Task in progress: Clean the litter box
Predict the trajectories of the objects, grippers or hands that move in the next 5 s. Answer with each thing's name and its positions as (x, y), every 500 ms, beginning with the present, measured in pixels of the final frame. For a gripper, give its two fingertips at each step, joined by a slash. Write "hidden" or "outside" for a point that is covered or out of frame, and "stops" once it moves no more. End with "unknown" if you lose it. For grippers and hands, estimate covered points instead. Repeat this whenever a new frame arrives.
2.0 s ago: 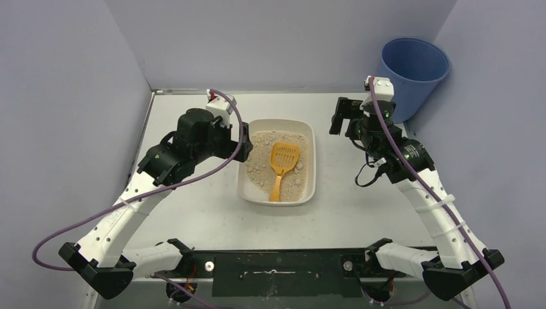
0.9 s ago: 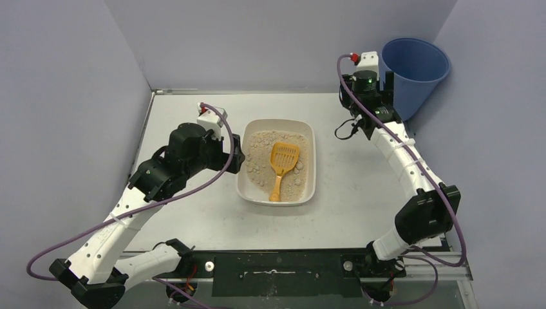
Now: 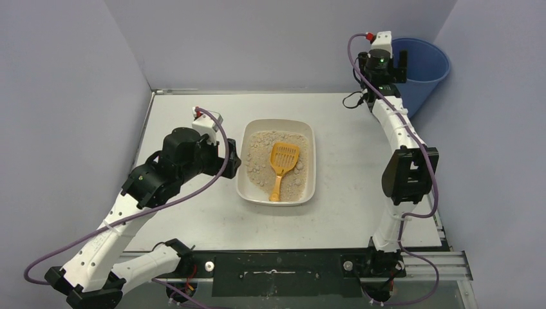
blue bucket: (410, 79) (410, 79) (412, 81) (415, 90) (397, 102) (375, 115) (355, 127) stops
robot's left gripper: (212, 153)/(240, 161) (213, 154)/(241, 162) (213, 154)/(241, 162) (212, 154)/(240, 162) (212, 154)/(239, 162) (214, 161)/(241, 168) (218, 167)/(244, 172) (223, 168)/(249, 172) (223, 167)/(247, 167) (237, 167)/(245, 167) (239, 170)/(241, 170)
robot's right gripper: (376, 72)/(404, 70) (379, 72)/(406, 72) (383, 71)/(399, 71) (382, 73)/(384, 73) (368, 80)/(371, 80) (346, 98)/(349, 97) (318, 120)/(321, 119) (312, 129)/(331, 118) (314, 125)/(339, 114) (289, 155)/(311, 144) (274, 182)/(295, 173)

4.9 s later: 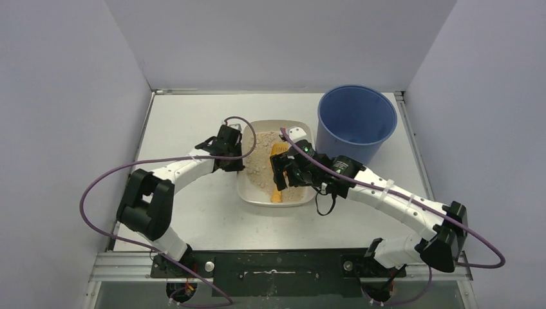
cream litter tray: (276, 163) (264, 177) (259, 183) stops
yellow litter scoop: (282, 166) (268, 181) (264, 187) (264, 187) (261, 188) (259, 185) (258, 191) (261, 203) (263, 203) stops
robot's left gripper: (240, 168)/(242, 168) (226, 186)/(228, 185) (221, 196)/(224, 196) (212, 194)/(228, 188) (206, 178)/(226, 173) (204, 163)/(228, 161) (224, 179)/(245, 179) (239, 190)/(251, 191) (244, 195)/(246, 195) (248, 197)/(249, 197) (245, 193)/(246, 193)
robot's right gripper: (275, 180)/(296, 171) (266, 198)/(286, 192) (258, 205)/(275, 200) (258, 202)/(268, 199) (262, 202)/(267, 200) (258, 197)/(263, 194) (273, 209)/(277, 204) (280, 213)/(282, 206) (283, 212)/(284, 206) (286, 213)/(289, 201) (292, 208)/(312, 184)

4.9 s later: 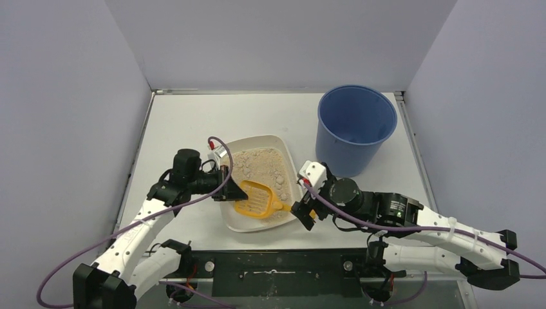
yellow litter scoop: (266, 202) (263, 194) (263, 192) (264, 191) (264, 192) (264, 194) (268, 190) (275, 187) (286, 190) (293, 198) (300, 198)
robot's left gripper: (247, 196)/(248, 196) (246, 189)/(246, 189) (247, 186)/(247, 186) (247, 187)/(247, 187) (248, 188)/(248, 188) (249, 189)/(249, 189) (249, 191)/(250, 190) (228, 183)/(243, 181) (212, 195)/(232, 192) (221, 203)/(238, 200) (233, 207)/(242, 205)
robot's right gripper: (292, 210)/(309, 184) (294, 197)/(318, 186) (291, 196)/(306, 190) (298, 197)/(305, 193) (295, 199)/(300, 197) (295, 201)/(297, 200) (297, 199)/(299, 198) (299, 189)/(303, 189) (297, 190)/(302, 191) (301, 194)/(306, 196) (302, 192)/(308, 194)

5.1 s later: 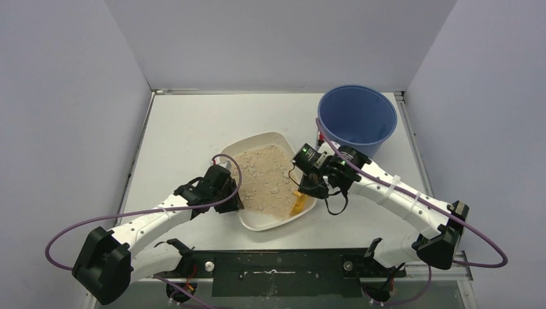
cream litter tray: (268, 181) (267, 181) (267, 181) (266, 181) (262, 183) (258, 186) stops
yellow litter scoop: (302, 198) (299, 195) (295, 191) (287, 183) (279, 178) (275, 178) (273, 180) (275, 182) (276, 178) (273, 174) (270, 174)
robot's left gripper: (237, 208)/(243, 206) (239, 207)/(243, 206) (239, 207)/(243, 206) (238, 208)/(242, 207) (235, 212)/(239, 211) (230, 217)/(234, 215) (222, 211)/(233, 208) (215, 192)/(231, 188) (202, 171)/(222, 167) (194, 159)/(216, 156) (191, 159)/(214, 156)
robot's right gripper: (304, 192)/(309, 194) (313, 199)/(318, 202) (310, 198)/(314, 202) (304, 195)/(307, 198) (296, 191)/(298, 193) (289, 189)/(291, 192) (293, 192)/(295, 194) (295, 195)/(297, 197) (297, 190)/(298, 191) stops

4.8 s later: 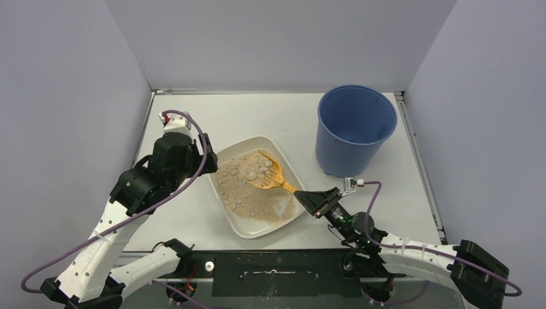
yellow litter scoop: (270, 175) (270, 173) (270, 178) (272, 179) (273, 177) (274, 174) (305, 154) (338, 133) (370, 121) (385, 124) (382, 117)
robot's left gripper: (192, 159)/(215, 156) (191, 160)/(214, 158) (189, 161)/(213, 159) (190, 163)/(213, 161) (188, 163)/(212, 161) (189, 164)/(212, 163) (191, 164)/(214, 164) (194, 166)/(218, 166) (198, 167)/(221, 167) stops
robot's right gripper: (295, 191)/(296, 192) (298, 190)/(298, 191) (298, 193)/(298, 194) (296, 195)/(297, 196) (300, 193)/(300, 194) (300, 190)/(301, 191) (316, 160)/(316, 161) (353, 141)/(353, 144) (377, 144)/(380, 147) (388, 142)/(393, 145) (375, 139)/(382, 138)

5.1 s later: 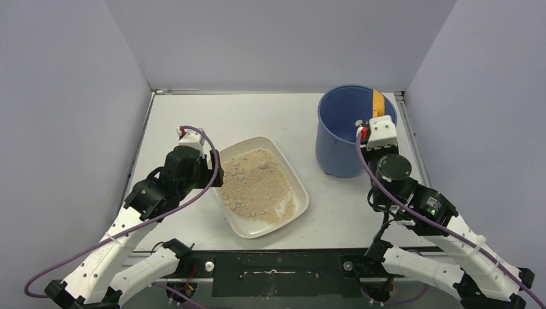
yellow litter scoop: (380, 114) (351, 112) (323, 110) (301, 119) (289, 146) (277, 172) (274, 177) (274, 175) (267, 169) stops
robot's left gripper: (199, 171)/(222, 171) (202, 175)/(224, 175) (205, 179)/(227, 179) (210, 191)/(231, 188) (216, 198)/(234, 193) (216, 201)/(233, 196) (222, 201)/(229, 199) (223, 201)/(227, 199) (223, 201)/(226, 200) (222, 202)/(225, 201) (216, 204)/(229, 199)
robot's right gripper: (373, 137)/(380, 136) (362, 133)/(368, 129) (336, 123)/(342, 120) (308, 127)/(314, 125) (285, 164)/(290, 163) (285, 178)/(289, 179) (282, 180)/(285, 183) (285, 180)/(288, 183) (277, 178)/(280, 181) (275, 181)/(277, 184) (277, 186)/(279, 188)

